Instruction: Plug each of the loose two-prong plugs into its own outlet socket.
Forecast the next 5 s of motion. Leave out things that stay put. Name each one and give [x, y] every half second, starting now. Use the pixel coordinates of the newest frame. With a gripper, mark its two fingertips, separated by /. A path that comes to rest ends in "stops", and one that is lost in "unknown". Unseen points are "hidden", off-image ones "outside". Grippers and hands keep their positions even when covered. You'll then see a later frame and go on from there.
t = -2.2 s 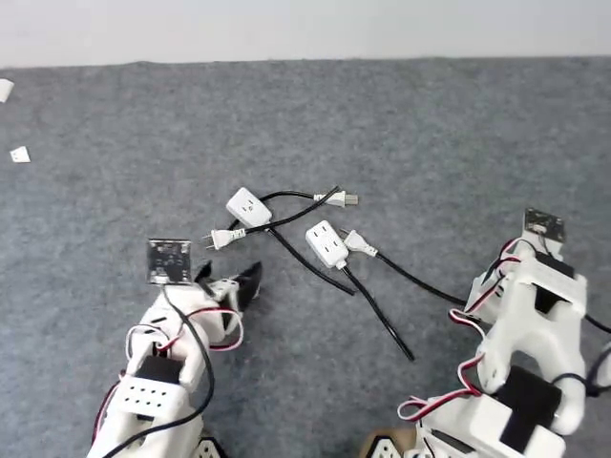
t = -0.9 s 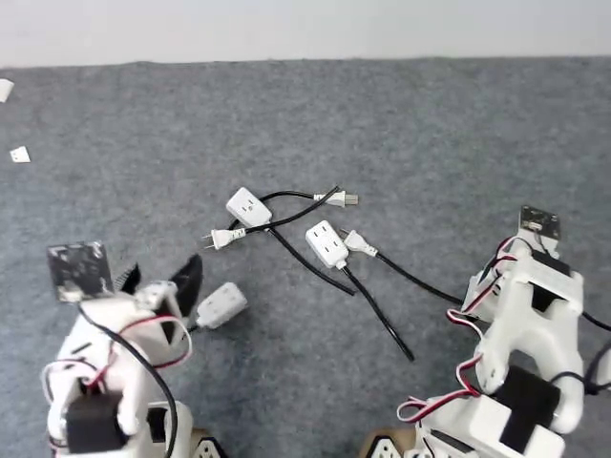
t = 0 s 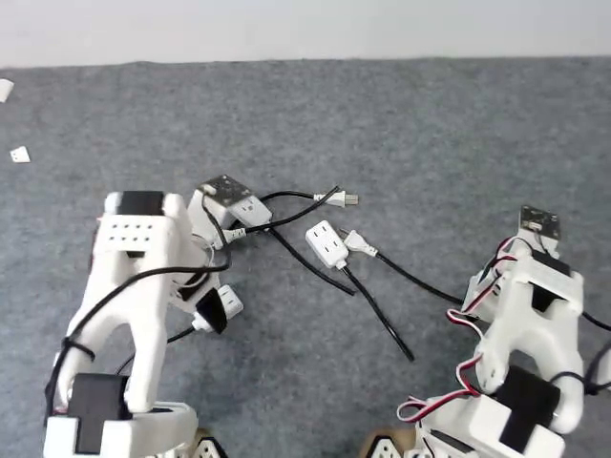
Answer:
white outlet socket with black cord: [219, 307] [216, 306] [219, 289] [243, 259] [262, 283] stops
white two-prong plug with black cord: [359, 244] [359, 244] [359, 244] [359, 244] [359, 244] [359, 244] [359, 244] [359, 244] [352, 236] [344, 227] [344, 226]
left gripper: [180, 293]/[221, 333] [198, 291]/[229, 318] [209, 280]/[231, 296] [230, 257]/[257, 258] [248, 281]/[280, 283] [249, 280]/[313, 283] [241, 274]/[315, 278] [217, 278]/[293, 287] [187, 278]/[233, 280] [158, 277]/[171, 272] [162, 274]/[174, 268]
right gripper: [478, 309]/[490, 309] [478, 309]/[490, 309] [478, 309]/[490, 309] [478, 309]/[490, 309] [478, 309]/[490, 309] [478, 309]/[490, 309] [478, 309]/[490, 309] [484, 309]/[495, 309] [472, 309]/[483, 306] [460, 308]/[469, 302] [458, 309]/[466, 302]

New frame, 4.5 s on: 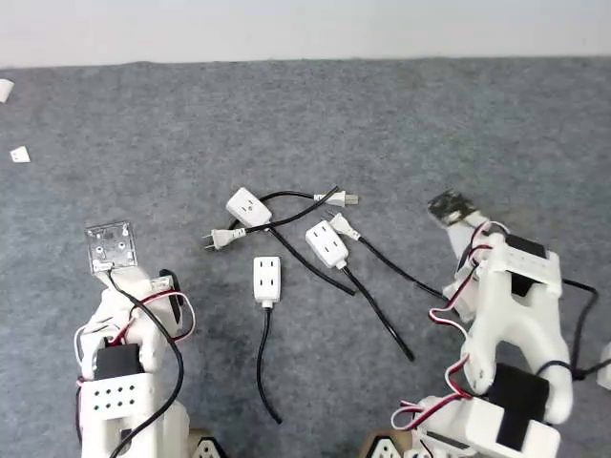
white two-prong plug with black cord: [344, 226] [344, 226] [344, 226] [344, 226] [344, 226] [374, 218] [416, 247] [452, 306] [466, 329] stops
left gripper: [156, 277]/[167, 271] [162, 274]/[174, 268] [169, 272]/[181, 265] [175, 276]/[188, 270] [178, 282]/[192, 277] stops
right gripper: [459, 308]/[468, 302] [458, 309]/[466, 302] [456, 309]/[464, 302] [453, 309]/[461, 302] [449, 308]/[457, 300] [468, 293]/[477, 285] [468, 280]/[482, 270] [445, 274]/[469, 260] [420, 250]/[450, 235] [430, 341]/[451, 315] [468, 351]/[475, 317]

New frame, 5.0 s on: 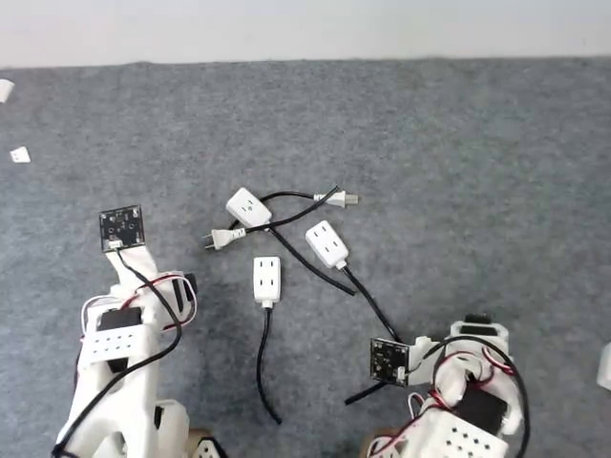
right gripper: [468, 351]/[475, 317] [452, 346]/[450, 314] [442, 337]/[433, 305] [435, 333]/[450, 302] [441, 334]/[463, 307] [460, 345]/[468, 312] [468, 345]/[468, 316] [472, 342]/[468, 322] [472, 342]/[467, 323] [471, 336]/[467, 317] [472, 335]/[470, 316]

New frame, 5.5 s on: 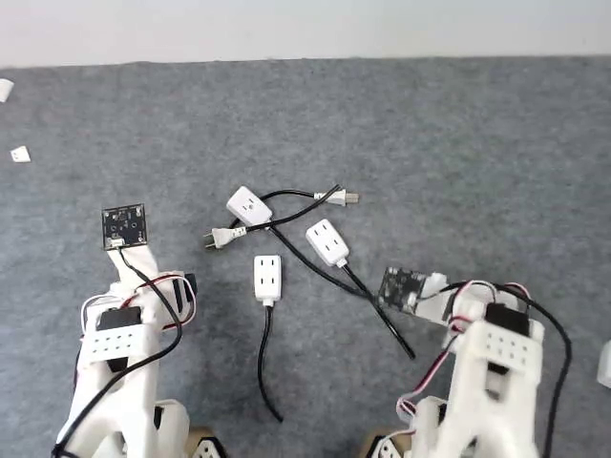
white two-prong plug with black cord: [468, 329] [450, 321] [453, 309] [478, 296] [482, 293] [482, 298] [484, 299] [485, 298] [485, 297] [485, 296] [475, 281]
right gripper: [464, 338]/[472, 320] [443, 325]/[458, 314] [445, 310]/[464, 305] [469, 297]/[488, 292] [474, 295]/[493, 289] [473, 300]/[492, 293] [475, 302]/[493, 293] [476, 301]/[494, 292] [476, 300]/[494, 291] [476, 300]/[494, 290] [466, 284]/[485, 276]

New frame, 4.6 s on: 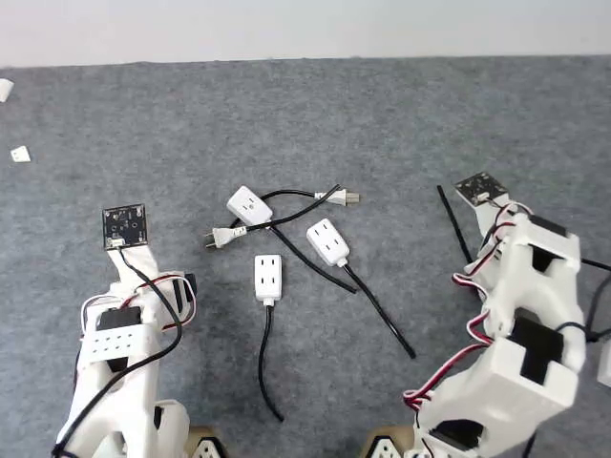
white two-prong plug with black cord: [485, 296] [473, 278] [361, 292] [271, 302] [263, 298] hidden hidden hidden [269, 258] [273, 265] [270, 266]
left gripper: [179, 282]/[192, 277] [171, 281]/[186, 277] [179, 295]/[199, 308] [185, 308]/[210, 334] [187, 312]/[209, 340] [199, 325]/[214, 351] [204, 311]/[224, 330] [204, 294]/[226, 305] [201, 280]/[225, 281] stops
right gripper: [476, 300]/[494, 290] [463, 280]/[483, 273] [353, 297]/[371, 286] [263, 309]/[279, 295] [255, 304]/[272, 291] [260, 299]/[277, 285] [266, 281]/[285, 271] [264, 269]/[283, 262] [261, 260]/[279, 255] [264, 267]/[283, 262] [261, 268]/[279, 263]

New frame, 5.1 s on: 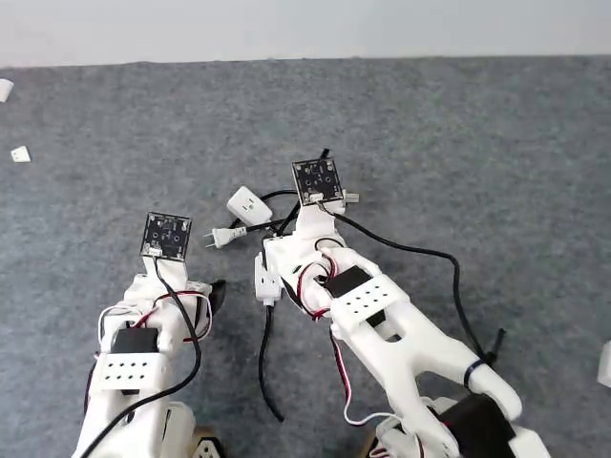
white outlet socket with black cord: [266, 281] [268, 281] [269, 281] [269, 281] [270, 288] [272, 296] [272, 298] [271, 300] [260, 301] [364, 284] hidden
white two-prong plug with black cord: [269, 266] [269, 267] [269, 267] [267, 268] [267, 277] [269, 285] [268, 287] [266, 289] [254, 289] [362, 268] hidden
left gripper: [201, 280]/[225, 281] [200, 280]/[223, 281] [198, 280]/[221, 281] [198, 280]/[221, 281] [197, 280]/[220, 281] [192, 279]/[214, 279] [191, 279]/[213, 279] [184, 277]/[206, 275] stops
right gripper: [261, 268]/[279, 263] [261, 269]/[279, 264] [261, 269]/[279, 264] [258, 271]/[277, 264] [259, 281]/[276, 271] [261, 289]/[277, 279] [261, 292]/[277, 281] [258, 294]/[274, 283] [246, 295]/[262, 282] [353, 272]/[371, 264] [506, 273]/[526, 275]

